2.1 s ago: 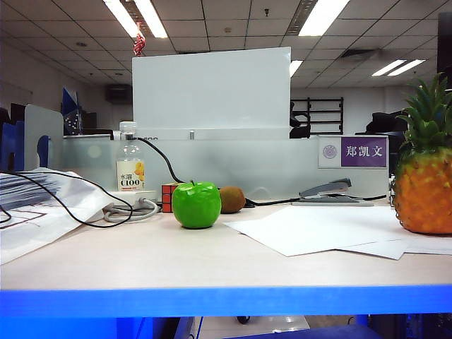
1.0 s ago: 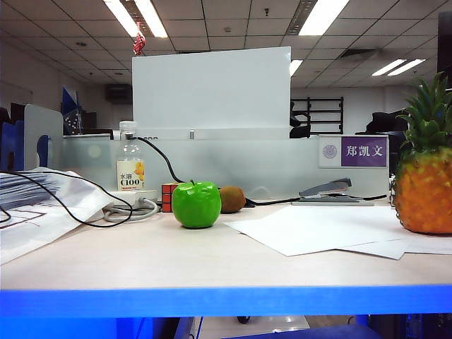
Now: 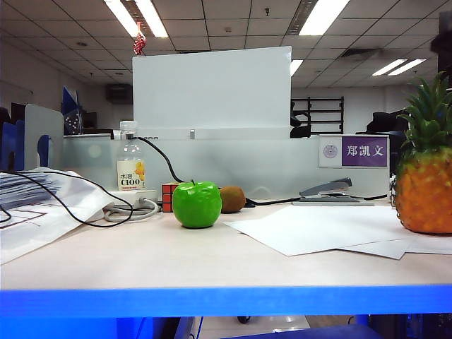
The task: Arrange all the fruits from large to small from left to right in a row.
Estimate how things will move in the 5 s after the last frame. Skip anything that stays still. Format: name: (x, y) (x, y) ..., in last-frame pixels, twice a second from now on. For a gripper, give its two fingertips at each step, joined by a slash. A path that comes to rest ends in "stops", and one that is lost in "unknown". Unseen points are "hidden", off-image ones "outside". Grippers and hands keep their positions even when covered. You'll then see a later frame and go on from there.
pineapple: (429, 167) (425, 167) (407, 168) (362, 164) (193, 140) (188, 174) (160, 177) (162, 177) (169, 176) stops
robot's left gripper: outside outside outside outside outside outside outside outside outside outside outside/(2, 45)
robot's right gripper: (437, 44)/outside (392, 91)/(445, 88) (408, 102)/outside (352, 84)/(356, 84) (181, 41)/(185, 43) (145, 74)/(150, 75) (133, 75)/(138, 75) (129, 65)/(181, 64) (191, 10)/(240, 10) (220, 157)/(251, 161) (204, 166)/(230, 175)

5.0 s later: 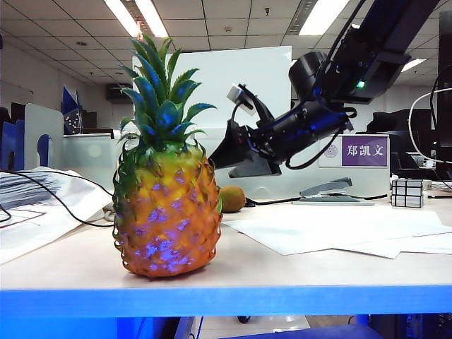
green apple: (196, 205) hidden hidden hidden hidden (235, 149) (278, 126) (304, 153) (291, 201) (306, 222) (311, 233)
robot's left gripper: outside/(2, 44) outside/(2, 41) outside/(2, 42) outside/(2, 41) outside/(2, 41) outside/(2, 39) outside/(1, 36) stops
robot's right gripper: (204, 167)/(230, 176) (184, 186)/(210, 192) (178, 191)/(206, 193) (167, 195)/(196, 199) (179, 192)/(203, 193) (221, 147)/(246, 141) (266, 103)/(299, 99) (299, 155)/(337, 149) (258, 183)/(301, 174) (284, 218)/(331, 203) (288, 225)/(336, 211)

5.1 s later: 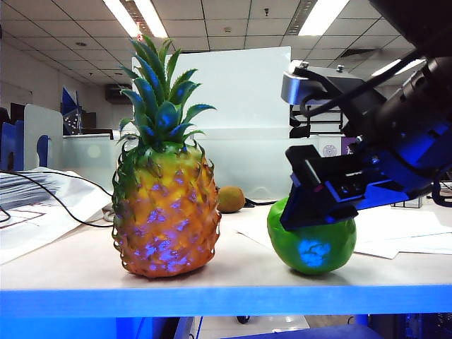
brown kiwi: (230, 200) (230, 200) (230, 200) (230, 200) (230, 200) (230, 200) (230, 200) (230, 200) (229, 200) (225, 199) (219, 187)
robot's left gripper: outside/(1, 34) outside/(1, 34) outside/(1, 34) outside/(1, 34) outside/(1, 34) outside/(1, 34) outside/(1, 36) outside/(1, 39) outside/(1, 42) outside/(1, 42) outside/(1, 51)
robot's right gripper: (288, 225)/(337, 212) (288, 224)/(337, 212) (284, 217)/(342, 204) (275, 189)/(337, 181) (280, 106)/(331, 109) (234, 129)/(269, 132) (216, 160)/(247, 162) (215, 182)/(245, 182) (212, 183)/(243, 183) (208, 201)/(239, 200) (204, 192)/(227, 192)

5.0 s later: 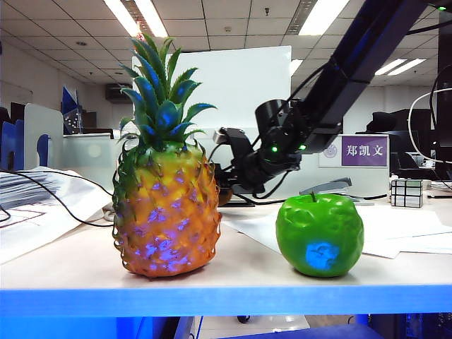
brown kiwi: (218, 193) (238, 77) (294, 4) (376, 40) (432, 120) (439, 166) (445, 212) (449, 239) (449, 236) (447, 227) (448, 240)
robot's left gripper: outside/(1, 49) outside/(0, 54) outside outside/(1, 35) stops
robot's right gripper: (205, 193)/(227, 192) (223, 81)/(248, 80) outside (361, 18)/(400, 19) (419, 121)/outside (429, 185)/outside (446, 234)/outside (444, 238)/outside (444, 238)/outside (434, 227)/outside (412, 241)/outside

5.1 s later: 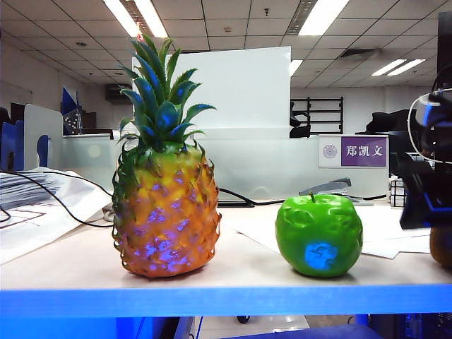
robot's left gripper: outside/(0, 35) outside/(0, 34) outside outside outside stops
robot's right gripper: (405, 228)/outside (377, 99)/(442, 111) outside outside outside outside outside outside outside outside outside

